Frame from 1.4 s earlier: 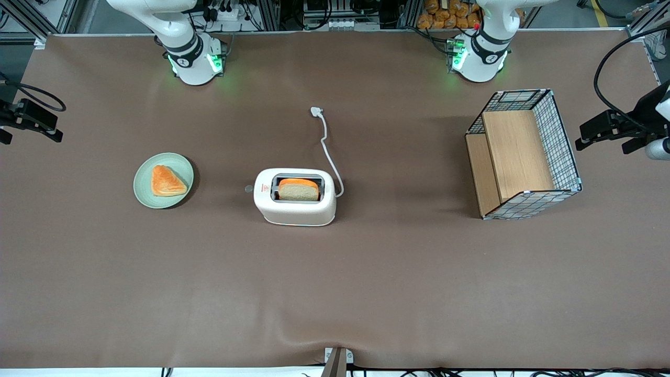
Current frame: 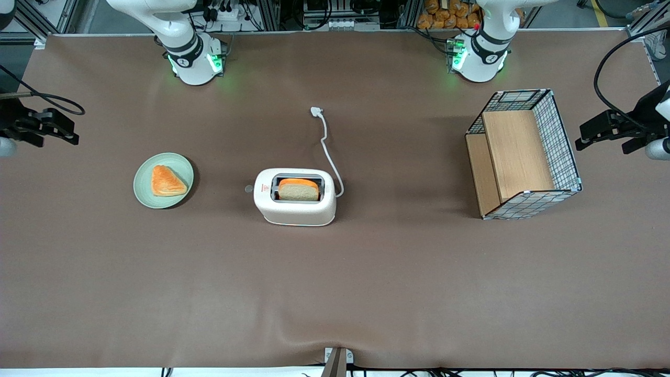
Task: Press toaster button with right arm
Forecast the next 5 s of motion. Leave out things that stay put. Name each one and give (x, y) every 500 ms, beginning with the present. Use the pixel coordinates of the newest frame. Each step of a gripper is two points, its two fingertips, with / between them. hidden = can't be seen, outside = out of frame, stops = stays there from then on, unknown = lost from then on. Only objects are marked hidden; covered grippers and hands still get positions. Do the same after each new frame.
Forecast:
gripper: (46, 143)/(78, 141) (103, 155)/(104, 155) (158, 164)/(159, 164) (199, 176)/(199, 176) (227, 184)/(228, 184) (238, 188)/(238, 188) (243, 187)/(243, 187) (244, 188)/(245, 188) stops

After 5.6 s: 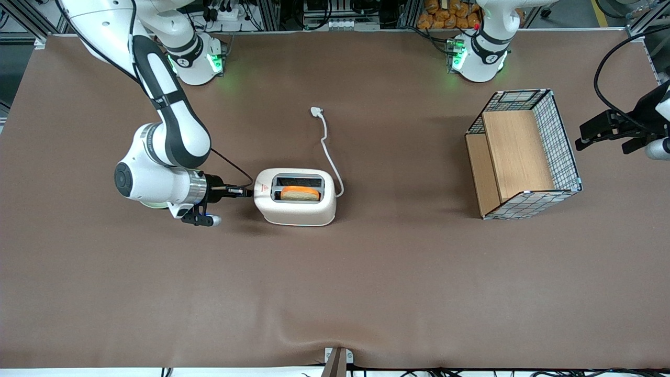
gripper: (250, 193)/(250, 193) (253, 195)/(253, 195) (253, 196)/(253, 196) (253, 196)/(254, 196) (253, 197)/(254, 197) (253, 196)/(254, 196) (245, 195)/(245, 195) (217, 198)/(221, 198) (143, 207)/(171, 204) (83, 201)/(119, 199) (42, 159)/(84, 152)

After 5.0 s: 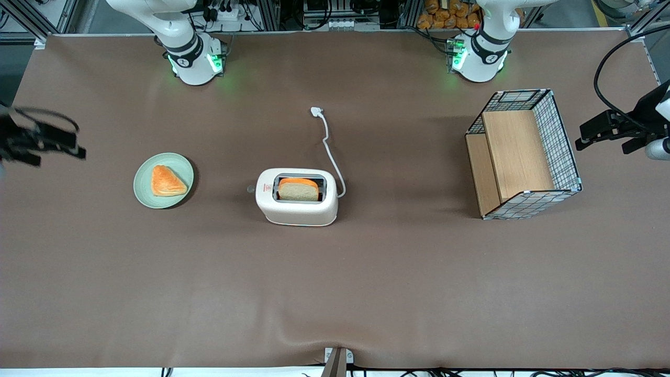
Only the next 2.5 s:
gripper: (45, 164)/(86, 158) (43, 127)/(84, 122) (45, 125)/(86, 122) (42, 126)/(85, 123) (38, 125)/(81, 123) (34, 125)/(77, 123)

